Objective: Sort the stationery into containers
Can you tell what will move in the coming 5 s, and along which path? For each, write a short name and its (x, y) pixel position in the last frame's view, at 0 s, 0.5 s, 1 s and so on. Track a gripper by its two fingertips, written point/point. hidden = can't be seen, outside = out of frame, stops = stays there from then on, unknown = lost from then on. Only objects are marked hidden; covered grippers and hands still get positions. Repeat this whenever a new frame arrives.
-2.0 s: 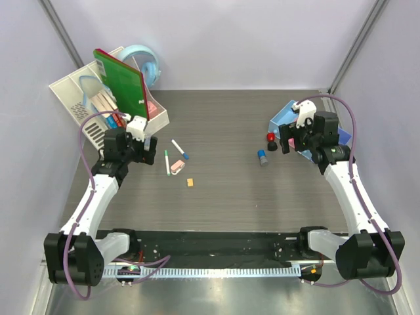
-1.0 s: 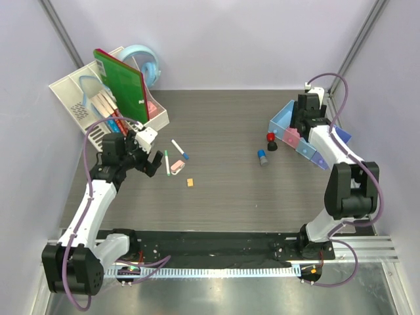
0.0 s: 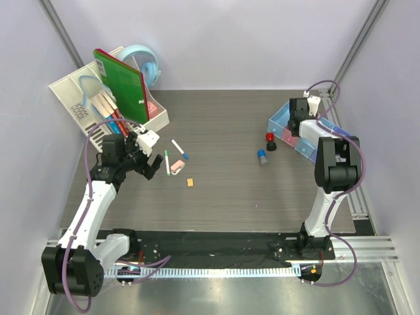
four-compartment blue, pink and purple organizer: (308, 133) (303, 122) (292, 115) (265, 110) (247, 110) (233, 113) (229, 119) (229, 125) stops
robot's left gripper: (143, 150)/(160, 166) (142, 151)/(159, 166) (142, 153)/(159, 168) (143, 158)/(160, 172) (143, 160)/(160, 174) (141, 165)/(159, 179) (140, 168)/(158, 182) (140, 168)/(158, 181) (141, 164)/(159, 177) (148, 156)/(166, 163) (158, 153)/(173, 163)
robot's right gripper: (302, 131)/(308, 133) (302, 122)/(304, 123) (291, 116)/(293, 116) (261, 110)/(262, 110) (242, 110)/(243, 109) (232, 114)/(233, 114) (229, 121)/(230, 121) (225, 127)/(231, 127) (222, 113)/(238, 108) (265, 123)/(283, 117) (277, 129)/(295, 124)

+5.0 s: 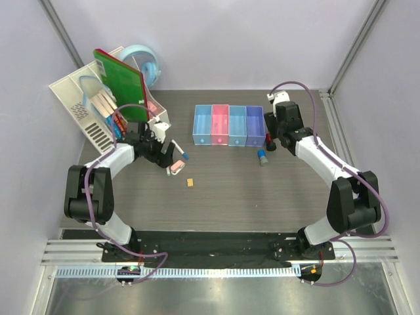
small pink stapler: (178, 167) (178, 167) (178, 167) (180, 164) (186, 127) (199, 120) (202, 122) hidden (203, 131) stops
robot's left gripper: (158, 153)/(173, 163) (171, 159)/(181, 173) (175, 165)/(179, 172) (177, 169)/(179, 171) (183, 126)/(185, 129) (198, 122)/(200, 124) (202, 130)/(203, 133) (201, 128)/(205, 136) (200, 125)/(206, 136) (189, 110)/(199, 121) (149, 129)/(162, 136)
robot's right gripper: (277, 129)/(295, 124) (283, 129)/(302, 125) stops

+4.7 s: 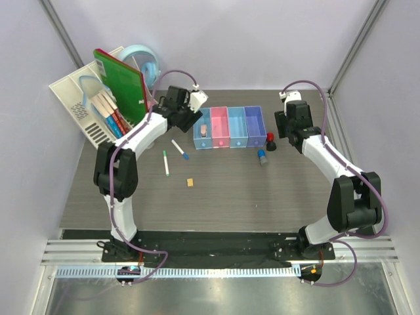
clear jar of paper clips: (147, 141) (147, 141) (147, 141) (148, 141) (150, 141) (153, 141) (155, 140) (157, 139) (162, 133) (174, 128) (183, 127)
robot's left gripper: (178, 115)/(189, 125) (145, 136)/(158, 143) (139, 140)/(153, 145) (138, 140)/(151, 144) (143, 141)/(156, 146) (147, 138)/(163, 144) (150, 137)/(165, 143) (153, 138)/(164, 142) (158, 129)/(168, 134) (174, 123)/(182, 130) (179, 117)/(187, 126)
robot's right gripper: (287, 129)/(305, 126) (285, 131)/(303, 127) (284, 131)/(302, 127) (284, 131)/(302, 128) (283, 132)/(301, 129) (283, 133)/(301, 129) (283, 133)/(301, 129) (283, 133)/(301, 130) (272, 138)/(289, 133) (240, 130)/(247, 119) (209, 115)/(205, 117)

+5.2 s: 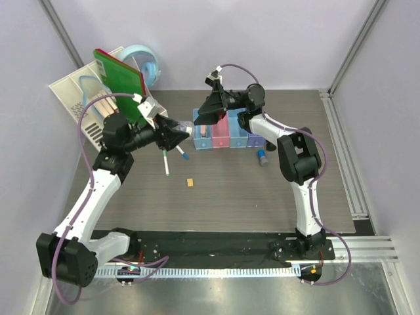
clear jar of paper clips: (184, 129) (186, 125) (187, 127) (188, 127) (188, 127) (188, 129) (196, 117) (220, 84) (238, 60) hidden hidden
robot's left gripper: (181, 124)/(188, 133) (183, 120)/(189, 131) (185, 121)/(191, 132) (185, 121)/(191, 132) (185, 120)/(191, 131) (179, 118)/(192, 139) (165, 131)/(182, 147) (163, 139)/(180, 155) (152, 142)/(170, 158) (143, 156)/(161, 172) (141, 161)/(159, 176)
robot's right gripper: (198, 114)/(195, 123) (190, 118)/(186, 129) (188, 122)/(184, 132) (189, 125)/(186, 134) (189, 127)/(186, 135) (190, 129)/(187, 136) (200, 121)/(195, 124) (223, 89)/(219, 90) (236, 54)/(248, 49) (224, 105)/(233, 94) (204, 115)/(211, 103)

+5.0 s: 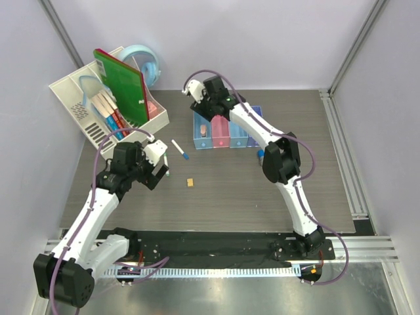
white marker with green cap: (166, 163) (166, 163) (166, 163) (166, 163) (166, 163) (166, 163) (166, 163) (166, 163) (166, 163) (162, 164) (142, 144)
robot's left gripper: (141, 161)/(159, 176) (141, 163)/(159, 178) (142, 163)/(160, 178) (143, 163)/(161, 178) (144, 163)/(162, 179) (145, 163)/(163, 178) (149, 161)/(167, 173) (158, 161)/(176, 167) (165, 159)/(170, 160) (166, 165)/(166, 165) (144, 139)/(145, 139)
robot's right gripper: (205, 114)/(212, 102) (202, 121)/(208, 109) (202, 123)/(207, 109) (203, 126)/(208, 108) (203, 125)/(208, 107) (203, 118)/(209, 100) (207, 117)/(218, 99) (227, 135)/(241, 117) (231, 131)/(246, 113) (223, 127)/(238, 111) (199, 143)/(211, 127)

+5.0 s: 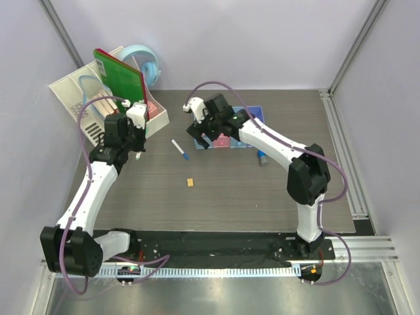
white marker with green cap: (142, 144) (135, 147) (132, 148) (131, 148) (133, 148) (152, 139) (184, 124) (218, 117) (218, 124) stops
white marker with blue cap: (180, 149) (180, 149) hidden (178, 158) (184, 152) hidden hidden hidden hidden hidden hidden
robot's left gripper: (144, 139)/(145, 139) (137, 143)/(138, 143) (135, 142)/(135, 142) (134, 143)/(134, 143) (135, 144)/(136, 144) (152, 135)/(152, 135) (187, 120)/(187, 120) (222, 113)/(222, 113) (222, 112)/(227, 111) (209, 110)/(217, 114) (211, 141)/(211, 149)
robot's right gripper: (199, 143)/(210, 127) (179, 160)/(188, 145) (179, 161)/(185, 150) (180, 159)/(181, 157) (193, 161)/(194, 160) (206, 144)/(207, 143) (244, 139)/(245, 138) (261, 142)/(262, 141) (261, 143)/(262, 142) (259, 141)/(260, 139) (248, 140)/(249, 139)

